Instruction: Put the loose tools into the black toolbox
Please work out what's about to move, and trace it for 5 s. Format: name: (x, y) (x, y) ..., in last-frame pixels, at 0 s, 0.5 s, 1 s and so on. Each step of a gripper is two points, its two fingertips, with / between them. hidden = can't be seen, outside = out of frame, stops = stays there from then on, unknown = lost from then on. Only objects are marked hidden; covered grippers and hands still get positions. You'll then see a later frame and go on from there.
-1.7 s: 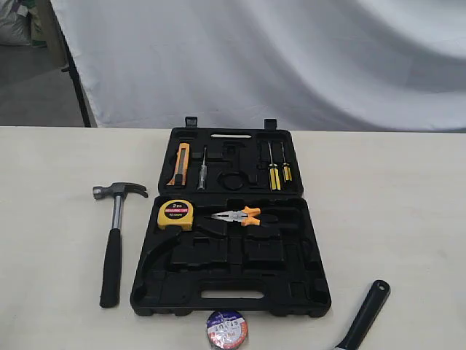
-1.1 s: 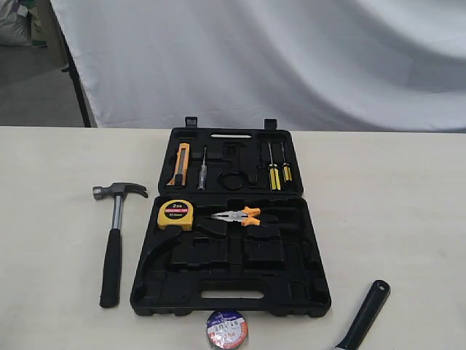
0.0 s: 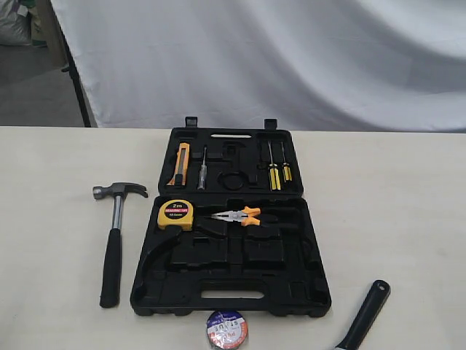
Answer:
robot's right gripper: outside (272, 298)/(272, 298) (230, 310)/(230, 310) (211, 317)/(211, 317) (212, 321)/(246, 300) outside/(242, 316) (175, 344)/(217, 325) (180, 321)/(223, 299) (232, 165)/(268, 161) (219, 158)/(248, 153) (223, 173)/(250, 169)

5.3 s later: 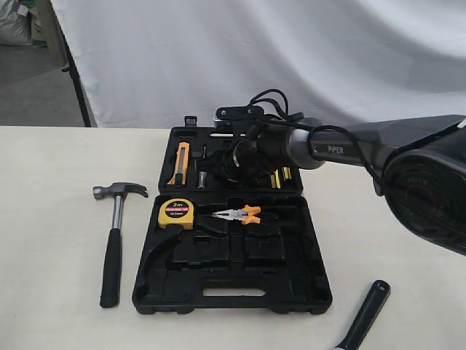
robot's right gripper: (220, 174)/(248, 172) (222, 179)/(250, 177) (220, 181)/(248, 178) (219, 180)/(268, 174) (256, 129)/(273, 123) (231, 164)/(231, 164) (224, 175)/(224, 175) (231, 161)/(231, 161) (231, 171)/(231, 171) (238, 151)/(238, 151) (239, 172)/(239, 172)

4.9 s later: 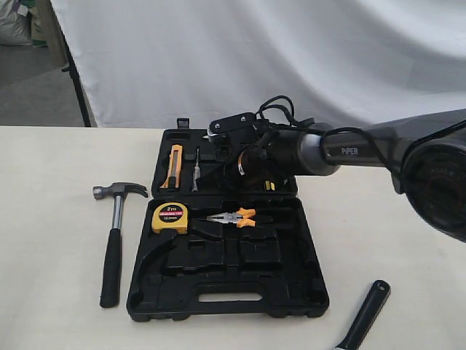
black-handled adjustable wrench: (355, 330) (355, 330) (355, 330) (355, 330) hidden (355, 330) (301, 346) (265, 349) (284, 321) (247, 274) (235, 245)
robot's right gripper: (233, 179)/(233, 179) (251, 111)/(251, 111) (309, 235)/(309, 235) (384, 340)/(384, 335) outside/(353, 317) outside/(338, 332) outside outside outside/(243, 331) (197, 284)/(208, 253) (194, 261)/(202, 235)

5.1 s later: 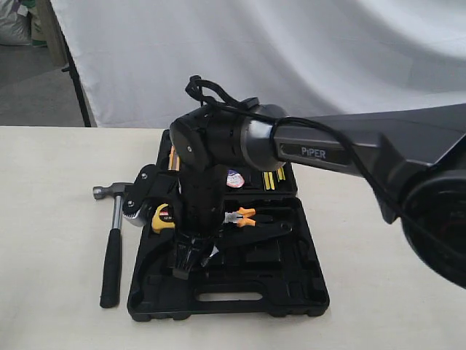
black-handled adjustable wrench: (234, 241) (239, 230) (238, 237) (238, 242) stops
robot's right gripper: (193, 262)/(201, 236) (190, 249)/(203, 227) (188, 245)/(204, 225) (188, 249)/(205, 230) (188, 249)/(205, 230) (186, 251)/(210, 228) (201, 219)/(222, 197) (238, 245)/(238, 245) (241, 253)/(241, 252) (242, 230)/(242, 230) (139, 197)/(172, 174)

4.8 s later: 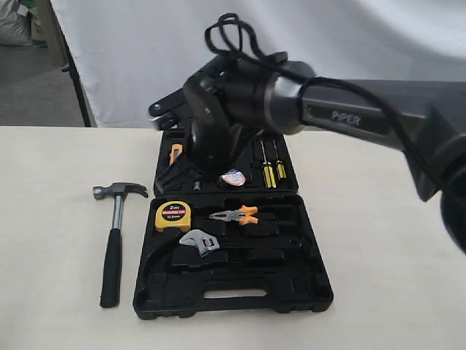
claw hammer: (115, 242) (115, 242) (115, 246) (82, 327) (82, 336) (83, 345) (84, 349) (84, 349) (114, 331) (144, 312) (194, 282)
robot's right gripper: (204, 179)/(209, 176) (95, 215)/(131, 195) (98, 249)/(120, 235) (69, 339)/(85, 327) outside outside outside outside (34, 348)/(69, 317) (57, 344)/(70, 331) (145, 226)/(157, 214)

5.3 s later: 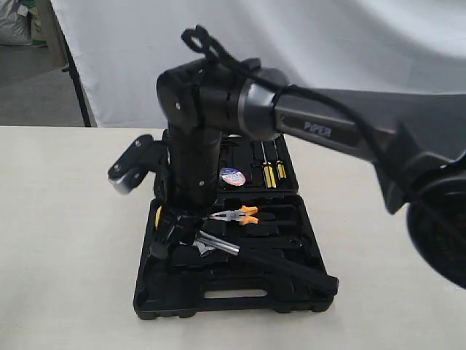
black-handled adjustable wrench: (240, 243) (241, 245) (241, 247) (241, 248) (241, 250) stops
claw hammer: (242, 255) (237, 268) (234, 268) (233, 270) (233, 273) (232, 276) (232, 277) (232, 277) (232, 277) (232, 281) (232, 281)
black toolbox: (231, 223) (232, 225) (232, 227) (232, 228) (232, 230) stops
robot's right gripper: (184, 237)/(191, 226) (177, 283)/(178, 270) (177, 285)/(178, 272) (175, 296)/(182, 261) (169, 273)/(179, 231) (171, 279)/(175, 263) (208, 274)/(208, 274) (234, 288)/(234, 288) (219, 270)/(219, 270) (221, 286)/(221, 286) (171, 189)/(171, 189)

